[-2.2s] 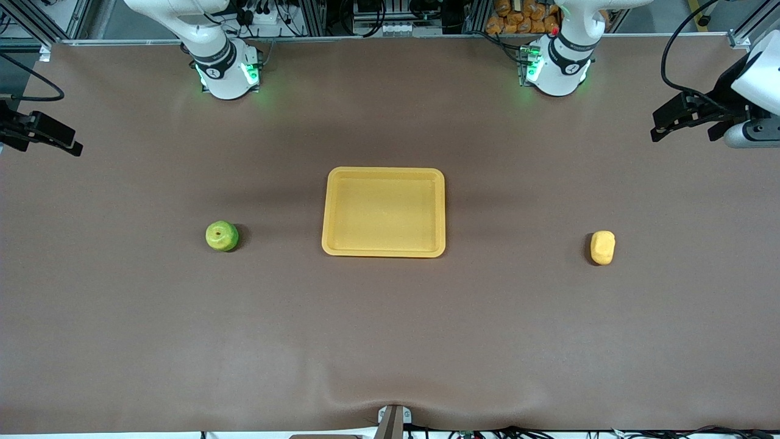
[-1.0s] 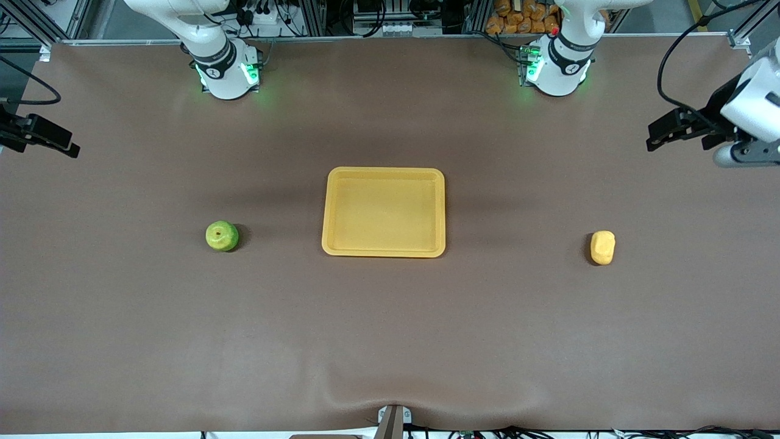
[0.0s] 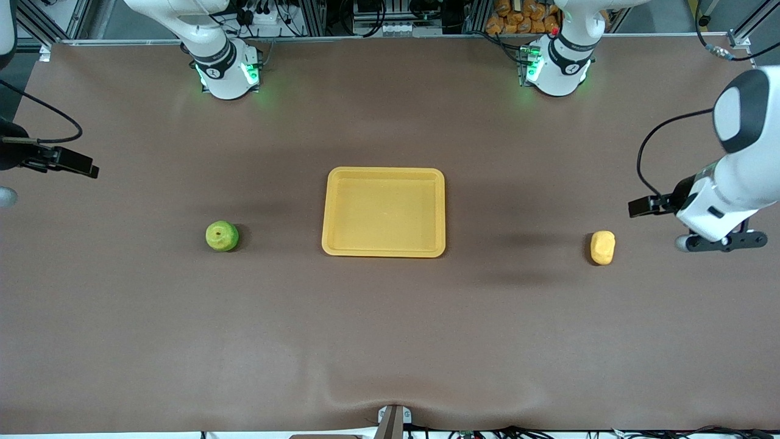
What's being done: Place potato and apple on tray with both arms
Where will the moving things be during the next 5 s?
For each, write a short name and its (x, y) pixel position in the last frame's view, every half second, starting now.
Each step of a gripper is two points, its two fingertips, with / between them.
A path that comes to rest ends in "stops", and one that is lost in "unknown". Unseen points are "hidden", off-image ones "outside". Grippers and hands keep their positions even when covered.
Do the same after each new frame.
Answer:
robot's left gripper: (639, 213)/(683, 209) (624, 234)/(666, 230) (617, 242)/(657, 239) (606, 243)/(643, 240) (602, 247)/(637, 243) (600, 250)/(634, 247) (598, 250)/(631, 248) (592, 248)/(626, 248) (589, 247)/(619, 249) (593, 248)/(613, 249) (586, 252)/(606, 254)
robot's right gripper: (50, 168)/(96, 173) (67, 190)/(111, 194) (85, 206)/(127, 210) (109, 221)/(149, 224) (125, 230)/(164, 232) (141, 238)/(179, 239) (158, 242)/(194, 242) (178, 243)/(212, 242) (187, 243)/(220, 243) (196, 240)/(228, 240) (200, 238)/(232, 238)

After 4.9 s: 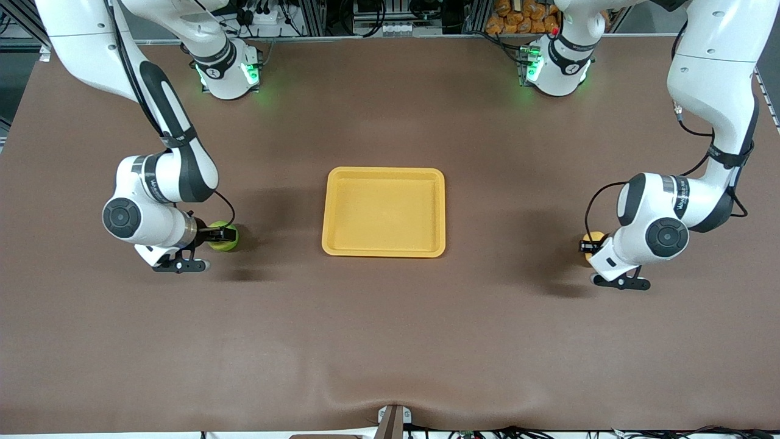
green apple: (222, 235) (222, 235) (222, 235) (219, 235) (214, 235) (226, 230) (249, 223) (278, 212) (311, 207) (343, 205) (343, 210)
yellow potato: (595, 249) (572, 251) (527, 240) hidden hidden (428, 216) (428, 216) hidden hidden (428, 216) (428, 216)
robot's left gripper: (590, 250)/(610, 252) (565, 253)/(584, 255) (521, 244)/(541, 245) (478, 235)/(498, 235) (448, 227)/(467, 226) (419, 214)/(438, 215) (421, 216)/(440, 216) (415, 219)/(447, 220) (452, 240)/(489, 236) (531, 231)/(574, 228) (589, 208)/(638, 205)
robot's right gripper: (199, 238)/(231, 238) (206, 238)/(236, 238) (209, 239)/(239, 238) (208, 240)/(235, 239) (198, 240)/(227, 241) (209, 233)/(239, 235) (235, 226)/(265, 228) (263, 215)/(293, 218) (302, 201)/(331, 206) (329, 202)/(356, 207) (329, 209)/(355, 215)

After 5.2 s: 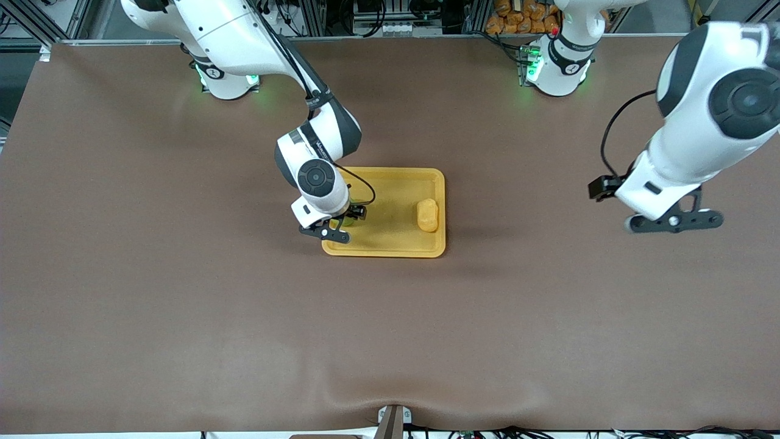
robot's left gripper: (606, 197)/(657, 192) (631, 180)/(685, 171) (633, 167)/(688, 159) (648, 160)/(706, 154) (673, 138)/(729, 136) (661, 119)/(718, 118) stops
robot's right gripper: (329, 210)/(355, 216) (328, 209)/(358, 217) (329, 209)/(360, 217) (308, 209)/(342, 220) (259, 214)/(296, 226) (194, 220)/(232, 233) (138, 217)/(179, 227) (80, 196)/(123, 205) (49, 173)/(92, 178) (43, 150)/(89, 153) (29, 158)/(77, 159)

